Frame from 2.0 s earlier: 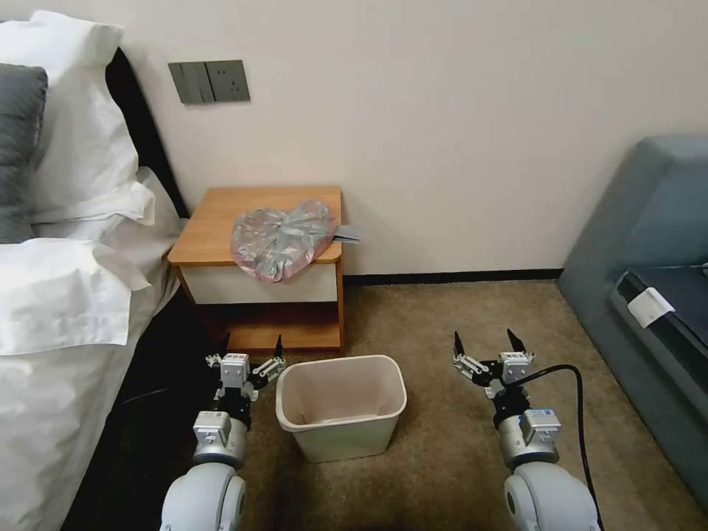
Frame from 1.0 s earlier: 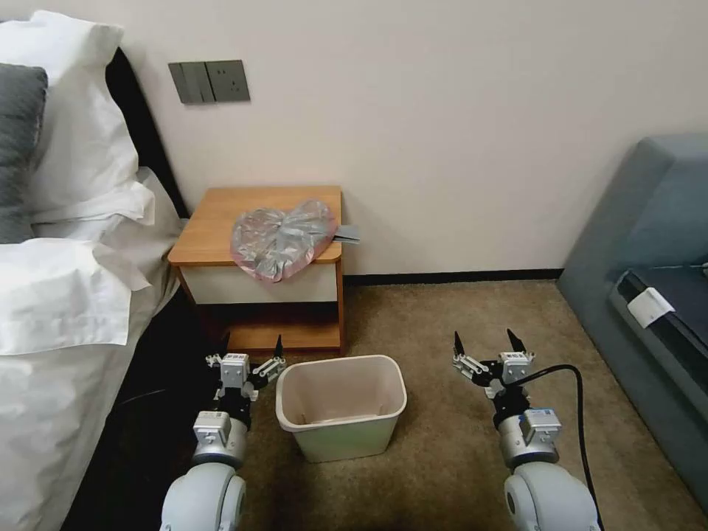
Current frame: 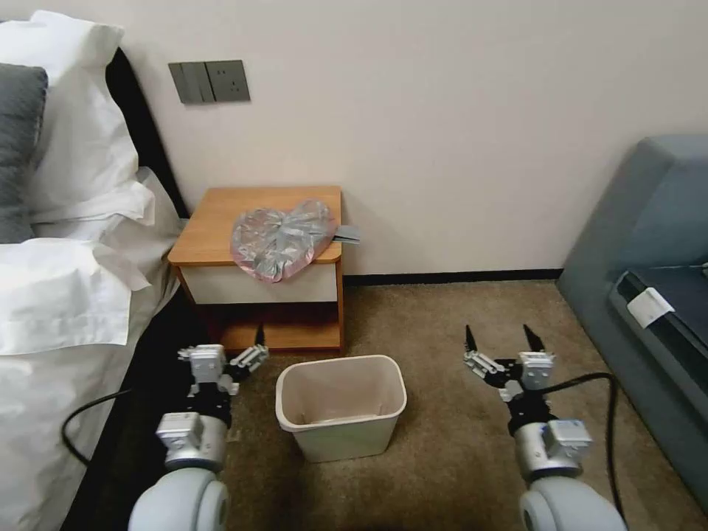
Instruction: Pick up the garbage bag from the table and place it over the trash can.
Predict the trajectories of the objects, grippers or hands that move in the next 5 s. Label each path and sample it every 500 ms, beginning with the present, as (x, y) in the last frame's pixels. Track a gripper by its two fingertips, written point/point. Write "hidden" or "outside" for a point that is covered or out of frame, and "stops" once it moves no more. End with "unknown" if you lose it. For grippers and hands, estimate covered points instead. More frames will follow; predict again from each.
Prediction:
gray plastic garbage bag: (285, 240) (285, 240) (285, 240) (285, 240) (285, 240) (285, 240) (285, 241) (284, 242) (276, 270) (283, 338) (287, 363)
robot's left gripper: (208, 324)/(263, 322) (149, 308)/(218, 297) (169, 327)/(229, 320) (168, 317)/(232, 313) (160, 309)/(227, 305) stops
robot's right gripper: (523, 329)/(467, 329) (549, 324)/(485, 321) (521, 323)/(463, 322) (460, 294)/(423, 279) (379, 258)/(372, 227) (363, 249)/(358, 220) (353, 239)/(349, 221) (348, 232)/(347, 229) (345, 248)/(345, 248) (333, 315)/(333, 315) (347, 343)/(346, 342)

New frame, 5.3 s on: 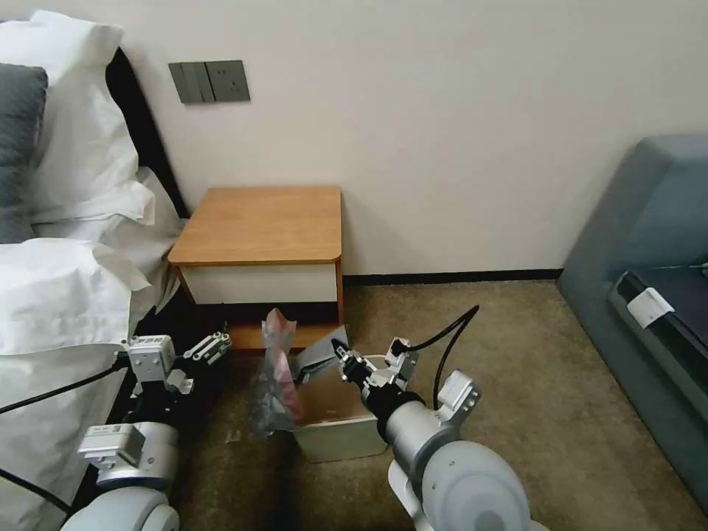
gray plastic garbage bag: (288, 371) (293, 404) (290, 405) (294, 401) (300, 398) (303, 398) (303, 398) (305, 399) (310, 400) (315, 402) (317, 403)
robot's left gripper: (156, 308)/(223, 304) (158, 314)/(224, 310) (163, 321)/(225, 317) (174, 327)/(234, 324) (196, 318)/(256, 322) (258, 350)/(311, 361) (242, 379)/(295, 377) (254, 377)/(305, 377) (252, 389)/(300, 385) (261, 393)/(295, 389) (266, 393)/(297, 390)
robot's right gripper: (333, 343)/(333, 343) (354, 375)/(354, 375) (363, 385)/(348, 378) (386, 386)/(350, 373) (394, 377)/(354, 362) (408, 360)/(369, 343) (419, 355)/(380, 336) (423, 364)/(385, 345) (432, 372)/(394, 352) stops

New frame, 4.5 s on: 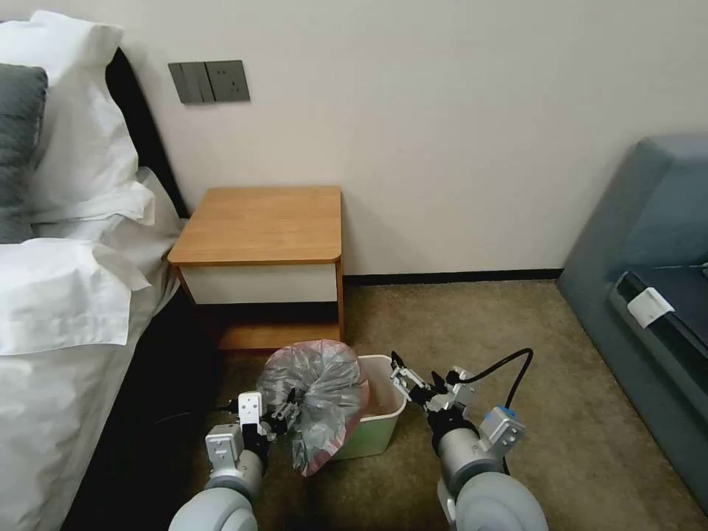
gray plastic garbage bag: (315, 402) (317, 403) (320, 403) (317, 402) (314, 397) (298, 377) (290, 365) (291, 365) (293, 364) (295, 363) (303, 356)
cream plastic trash can: (341, 407) (341, 407) (341, 407) (341, 407) (342, 394) (329, 371) (324, 360) (327, 361) stops
robot's left gripper: (261, 393)/(295, 389) (266, 393)/(297, 390) (272, 392)/(303, 388) (280, 393)/(297, 390) (287, 383)/(290, 382) (271, 354)/(274, 353) (261, 339)/(265, 339) stops
robot's right gripper: (433, 375)/(395, 355) (435, 376)/(396, 355) (440, 380)/(401, 359) (443, 383)/(404, 362) (445, 367)/(405, 348) (408, 311)/(362, 320) (365, 346)/(322, 358) (353, 337)/(310, 348) (345, 328)/(305, 337) (332, 328)/(315, 331) (326, 325)/(326, 325)

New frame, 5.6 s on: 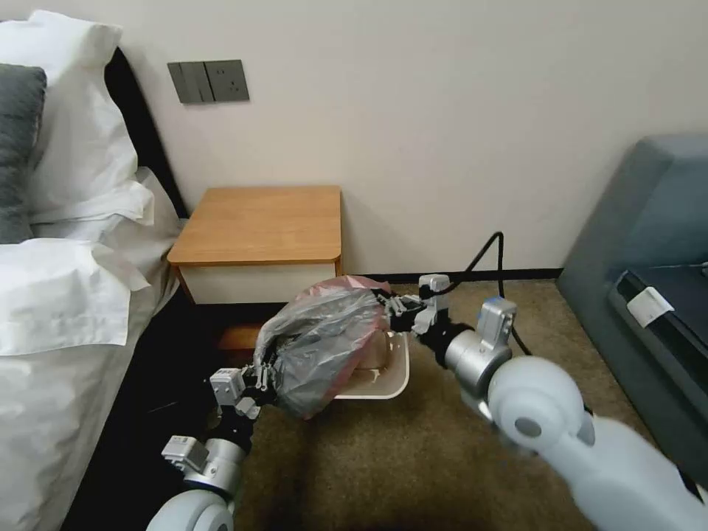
gray plastic garbage bag: (320, 343) (323, 337) (324, 337) (316, 330) (319, 329) (321, 327) (319, 323) (315, 320) (313, 320) (316, 339) (321, 331)
cream plastic trash can: (333, 357) (331, 356) (331, 355) (321, 346) (323, 345) (326, 343) (323, 339) (319, 336) (314, 335) stops
robot's left gripper: (271, 339)/(274, 338) (267, 334)/(270, 334) (268, 331)/(271, 331) (257, 331)/(260, 330) (261, 328)/(264, 328) (265, 325)/(269, 325) (264, 322)/(267, 321) (257, 321)/(260, 321) (253, 324)/(256, 323) stops
robot's right gripper: (371, 288)/(371, 288) (391, 284)/(391, 284) (415, 294)/(398, 295) (441, 295)/(397, 294) (391, 345)/(349, 338) (369, 353)/(326, 337) (347, 347)/(315, 337) (325, 337)/(317, 335) (320, 340)/(319, 340) (326, 390)/(326, 390) (363, 379)/(363, 379)

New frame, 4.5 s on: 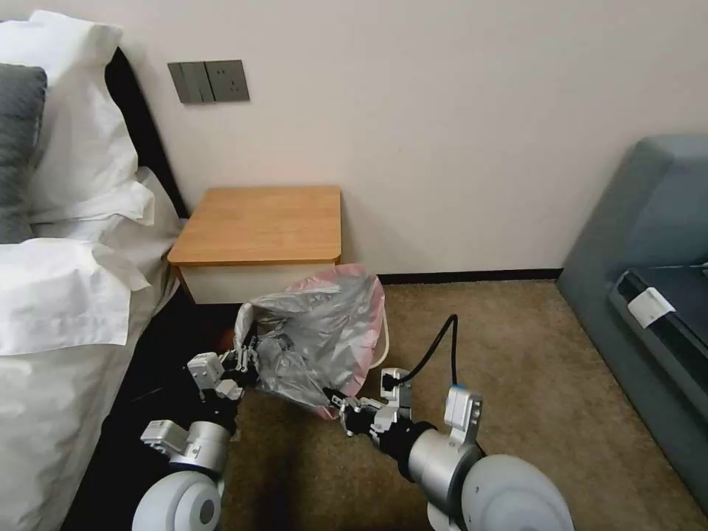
robot's right gripper: (326, 390)/(326, 390) (363, 379)/(363, 379) (384, 368)/(375, 368) (414, 358)/(381, 354) (427, 356)/(383, 352) (430, 344)/(382, 346) (390, 275)/(353, 279) (382, 284)/(355, 280) (370, 281)/(355, 277) (363, 277)/(362, 276) (368, 262)/(368, 262)

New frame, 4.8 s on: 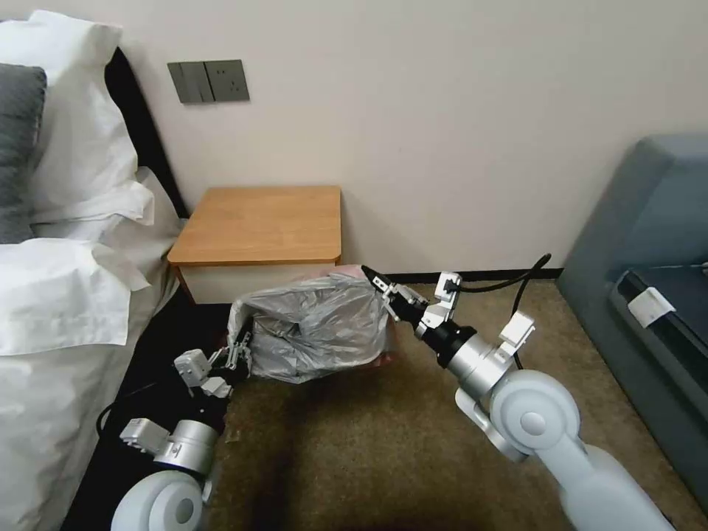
gray plastic garbage bag: (313, 326) (318, 327) (321, 329) (318, 330) (313, 335) stops
robot's right gripper: (366, 267)/(366, 267) (374, 262)/(374, 262) (372, 265)/(371, 265) (381, 270)/(376, 270) (397, 256)/(371, 265) (312, 317)/(301, 344) (276, 340)/(276, 340) (293, 331)/(293, 331) (301, 324)/(301, 325) (302, 324)/(302, 324) (291, 330)/(291, 330)

